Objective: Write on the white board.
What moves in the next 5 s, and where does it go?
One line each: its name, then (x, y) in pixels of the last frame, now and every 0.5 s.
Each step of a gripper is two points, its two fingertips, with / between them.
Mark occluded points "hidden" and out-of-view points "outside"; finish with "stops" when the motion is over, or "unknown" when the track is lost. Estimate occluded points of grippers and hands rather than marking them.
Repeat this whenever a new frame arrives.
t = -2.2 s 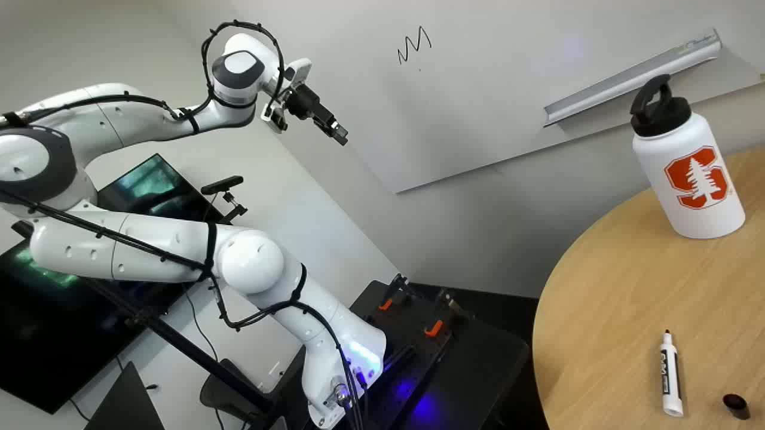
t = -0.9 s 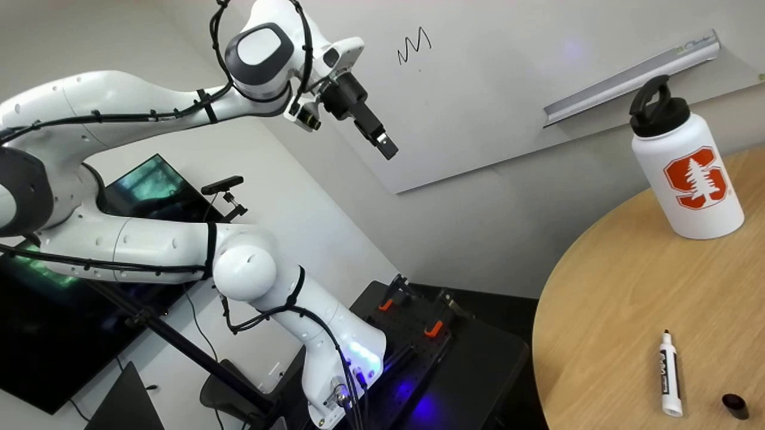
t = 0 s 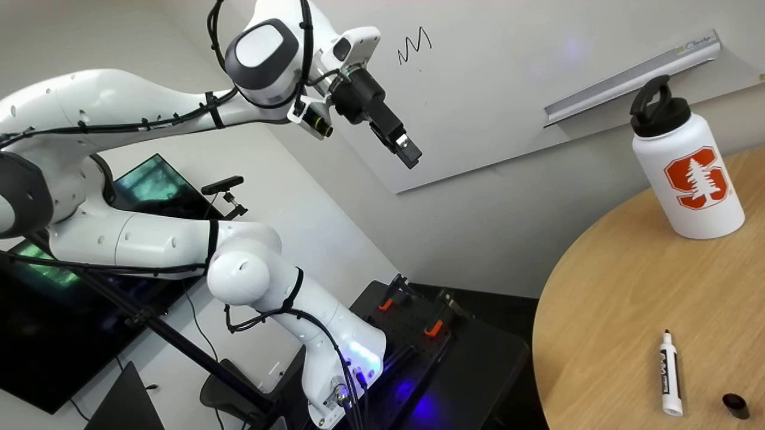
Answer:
gripper: (419, 157)/(415, 164) (494, 191)/(470, 204) (537, 235)/(500, 242) (585, 236)/(531, 250) (617, 275)/(553, 286) (660, 288)/(585, 300) (660, 319)/(583, 320) (679, 342)/(600, 334) (696, 362)/(615, 356) (714, 374)/(629, 370) (711, 379)/(633, 376)

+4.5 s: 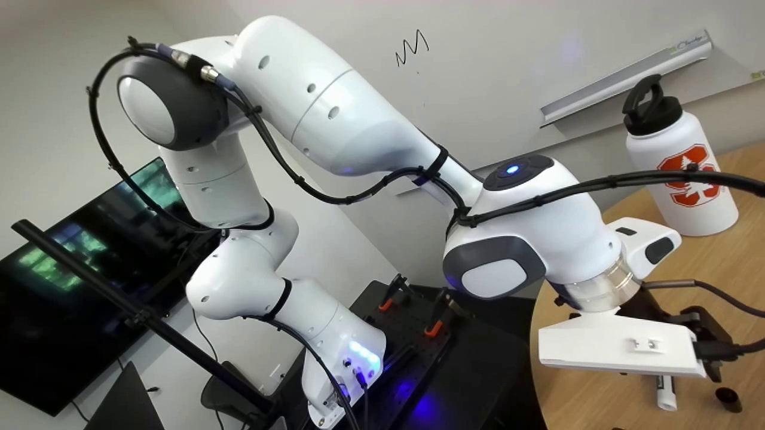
white dry-erase marker: (667, 371) (667, 371) (667, 371) (654, 347) (633, 307) (600, 267) (555, 227) (545, 222) (511, 171) (482, 124) (471, 106)
gripper: (714, 374)/(629, 370) (709, 379)/(634, 376) (693, 384)/(644, 382) (678, 383)/(661, 383) (667, 341)/(650, 342) (603, 264)/(591, 268) (556, 222)/(547, 227) (553, 225)/(544, 230) (509, 173)/(502, 179) (484, 112)/(479, 120) (477, 106)/(473, 113)

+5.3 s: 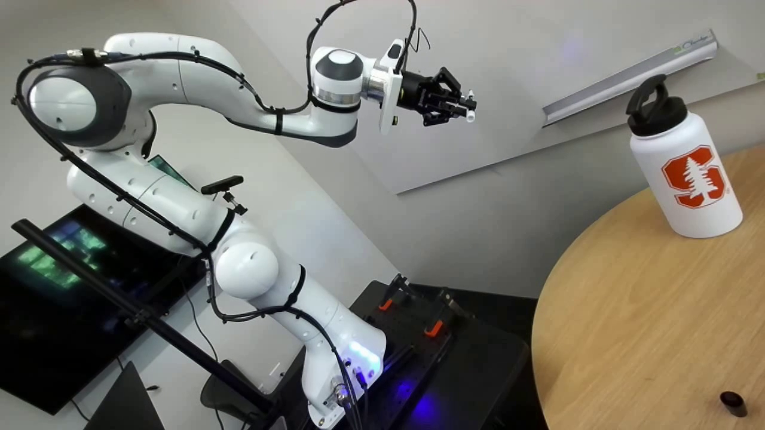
white dry-erase marker: (470, 106) (462, 99) (464, 102) (455, 96) (459, 94) (464, 93) (468, 90) (472, 86) (477, 86) (486, 94) (491, 82)
gripper: (474, 106)/(471, 113) (463, 98)/(461, 105) (465, 101)/(463, 109) (455, 95)/(454, 102) (462, 96)/(461, 103) (466, 93)/(466, 100) (469, 89)/(468, 96) (472, 86)/(472, 93) (476, 81)/(475, 88) (486, 94)/(485, 100) (491, 82)/(490, 89)

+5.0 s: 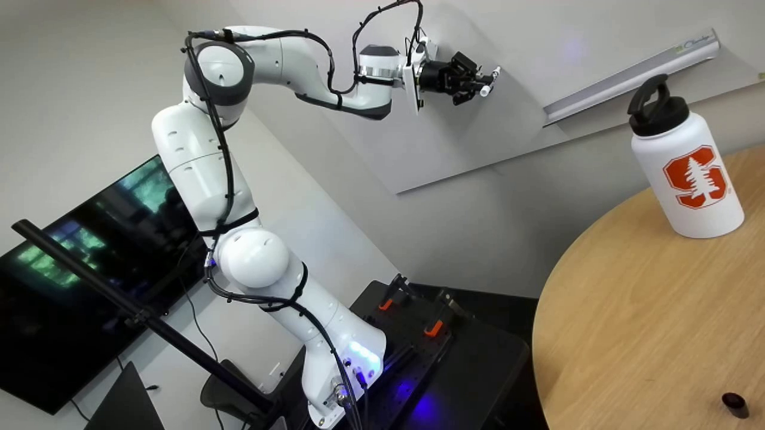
white dry-erase marker: (491, 82) (485, 87) (472, 87) (470, 79) (486, 87) (501, 95) (500, 86) (488, 80) (478, 90) (481, 95) (493, 89)
gripper: (491, 82)/(490, 89) (484, 87)/(484, 94) (471, 89)/(471, 95) (469, 76)/(469, 83) (487, 89)/(487, 96) (503, 97)/(502, 104) (502, 89)/(501, 96) (488, 79)/(487, 86) (478, 90)/(477, 97) (481, 95)/(479, 101) (493, 91)/(492, 97)

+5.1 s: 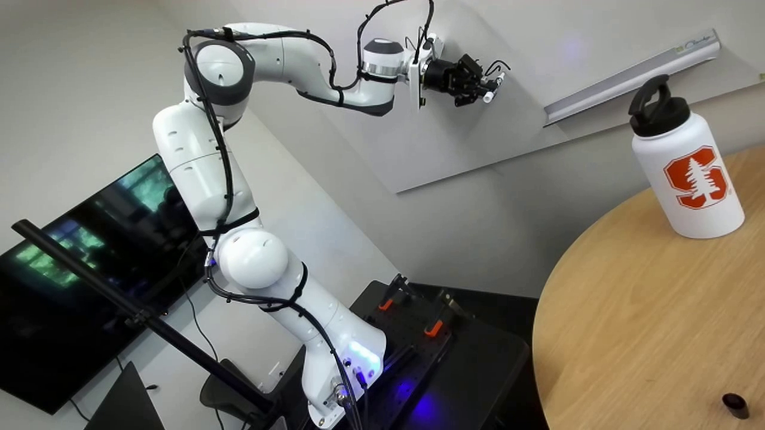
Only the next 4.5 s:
white dry-erase marker: (495, 88) (492, 83) (488, 98) (488, 121) (496, 139) (537, 210) (565, 253) (587, 287) (607, 313) (620, 328)
gripper: (495, 89)/(493, 96) (494, 80)/(493, 87) (487, 107)/(485, 114) (491, 126)/(487, 132) (496, 137)/(492, 143) (542, 212)/(535, 216) (574, 279)/(566, 280) (586, 287)/(577, 288) (615, 332)/(605, 331) (638, 319)/(602, 318)

